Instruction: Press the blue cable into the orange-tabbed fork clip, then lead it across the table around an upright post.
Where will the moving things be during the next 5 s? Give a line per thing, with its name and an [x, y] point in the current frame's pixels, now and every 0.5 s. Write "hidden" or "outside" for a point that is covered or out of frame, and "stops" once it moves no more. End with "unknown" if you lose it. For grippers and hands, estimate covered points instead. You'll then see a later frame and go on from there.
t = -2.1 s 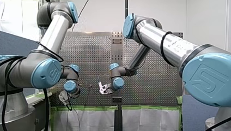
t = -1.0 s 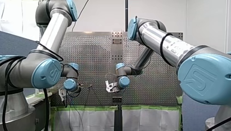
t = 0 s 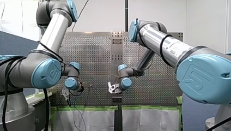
robot's left gripper: [81, 88] [82, 87] [83, 87] [81, 90] [82, 92] [84, 89] [82, 83] [81, 86] [82, 86] [83, 89] [83, 89]
robot's right gripper: [117, 91] [118, 91] [118, 91] [118, 91] [118, 91] [119, 91] [120, 91] [120, 90] [122, 88] [127, 86] [130, 84]

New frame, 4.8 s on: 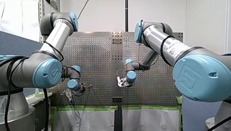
blue cable: [86, 101] [88, 101] [88, 101] [89, 100] [89, 100] stops
robot's left gripper: [83, 90] [81, 89] [78, 89] [77, 89] [79, 87] [81, 85] [81, 85] [80, 89] [79, 92] [82, 91] [82, 92]
robot's right gripper: [128, 84] [134, 87] [138, 87] [137, 87] [139, 86] [143, 85] stops

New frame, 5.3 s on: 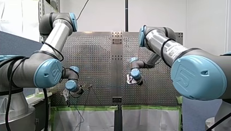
blue cable: [90, 99] [90, 96] [90, 92] [91, 89] [92, 86] [94, 83] [95, 82] [97, 81] [99, 80] [102, 77] [106, 75]
robot's right gripper: [140, 82] [138, 74] [134, 68] [134, 55] [134, 43] [139, 30] [145, 34] [149, 42] [152, 53] [154, 62] [156, 72]

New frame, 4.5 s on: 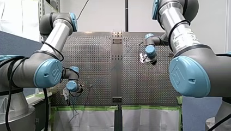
blue cable: [102, 77] [106, 75] [111, 72] [114, 70] [116, 69] [118, 68] stops
robot's left gripper: [80, 89] [80, 89] [80, 89] [80, 89] [80, 89] [80, 89] [80, 90] [80, 91] [81, 95] [81, 95] [80, 92]
robot's right gripper: [154, 62] [156, 72] [160, 80] [160, 90] [163, 99] [166, 106] [168, 109] stops

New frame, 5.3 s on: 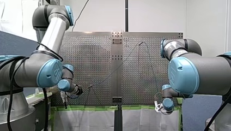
robot's left gripper: [81, 92] [83, 92] [86, 89] [84, 90] [84, 90] [89, 89] [94, 80] [101, 68] [110, 55] [119, 47] [126, 52]

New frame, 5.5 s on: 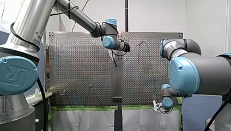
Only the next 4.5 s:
robot's left gripper: [129, 48] [130, 42] [132, 37] [131, 31] [128, 25] [124, 21] [128, 28] [131, 29] [128, 34] [128, 37]

